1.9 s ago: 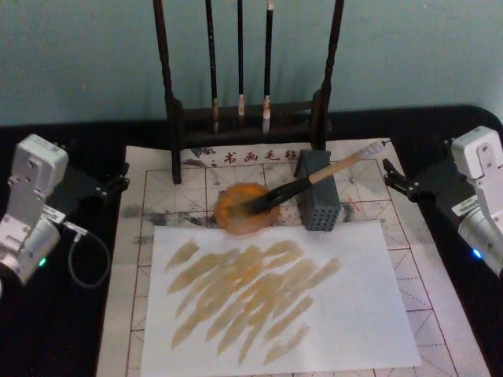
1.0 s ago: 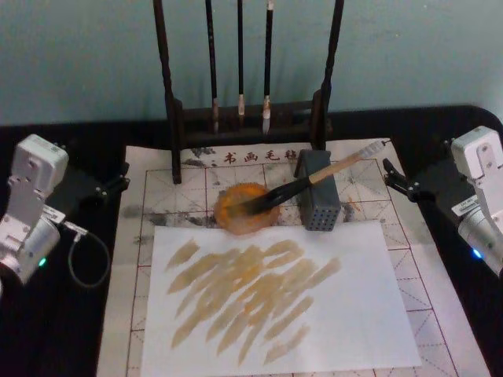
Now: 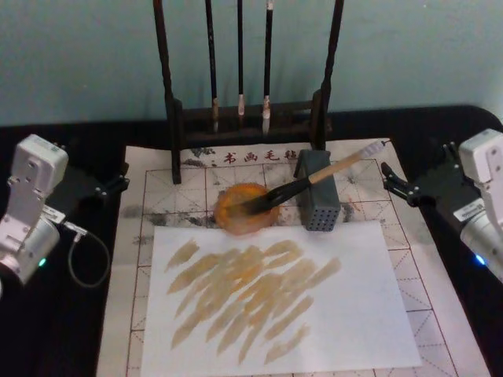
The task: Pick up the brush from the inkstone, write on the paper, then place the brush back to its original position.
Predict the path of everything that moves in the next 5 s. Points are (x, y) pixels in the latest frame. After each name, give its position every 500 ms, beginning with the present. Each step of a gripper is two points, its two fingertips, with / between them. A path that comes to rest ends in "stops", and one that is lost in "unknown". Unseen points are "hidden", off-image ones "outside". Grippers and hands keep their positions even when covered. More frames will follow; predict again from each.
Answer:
robot's right gripper: (386, 164)/(431, 139) (377, 169)/(420, 151) (363, 154)/(392, 157) (360, 144)/(379, 157) (349, 144)/(364, 159) (346, 141)/(361, 157) (346, 141)/(361, 157) (347, 141)/(361, 156) (349, 144)/(358, 152) (353, 148)/(356, 151) (353, 148)/(356, 151)

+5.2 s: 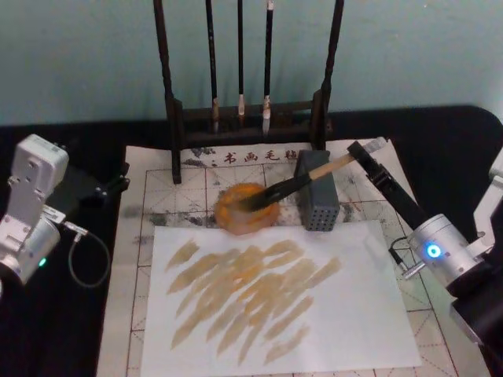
large calligraphy brush with wooden handle: (305, 178) (316, 178) (338, 182) (364, 200) (376, 225) (375, 242) (378, 245) (382, 245) (389, 240) (394, 223) (396, 199)
robot's right gripper: (356, 144)/(358, 147) (369, 138)/(371, 141) (395, 138)/(397, 140) (413, 150)/(416, 149) (419, 174)/(422, 172) (413, 187)/(416, 184) (408, 195)/(412, 193) (418, 195)/(421, 192) (428, 188)/(432, 185) (439, 177)/(443, 174) (443, 152)/(447, 150)

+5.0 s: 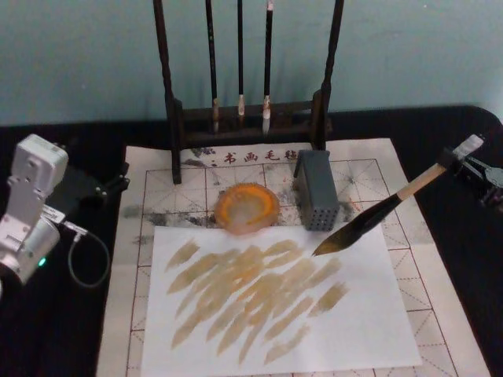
large calligraphy brush with wooden handle: (396, 199) (381, 193) (345, 166) (321, 157) (308, 163) (307, 167) (305, 172) stops
robot's right gripper: (443, 152)/(447, 150) (431, 147)/(433, 146) (402, 121)/(405, 123) (373, 118)/(376, 121) (352, 129)/(356, 131) (347, 135)/(351, 138) (348, 141)/(351, 144) (349, 143)/(353, 146) (348, 142)/(353, 147) (342, 137)/(356, 149) (342, 133)/(361, 149)

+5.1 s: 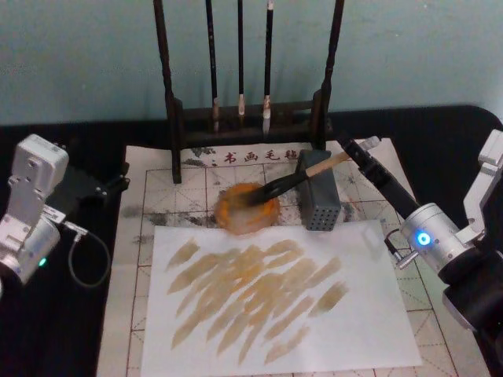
robot's right gripper: (343, 133)/(362, 149) (355, 145)/(382, 154) (377, 171)/(417, 165) (381, 176)/(425, 169) stops

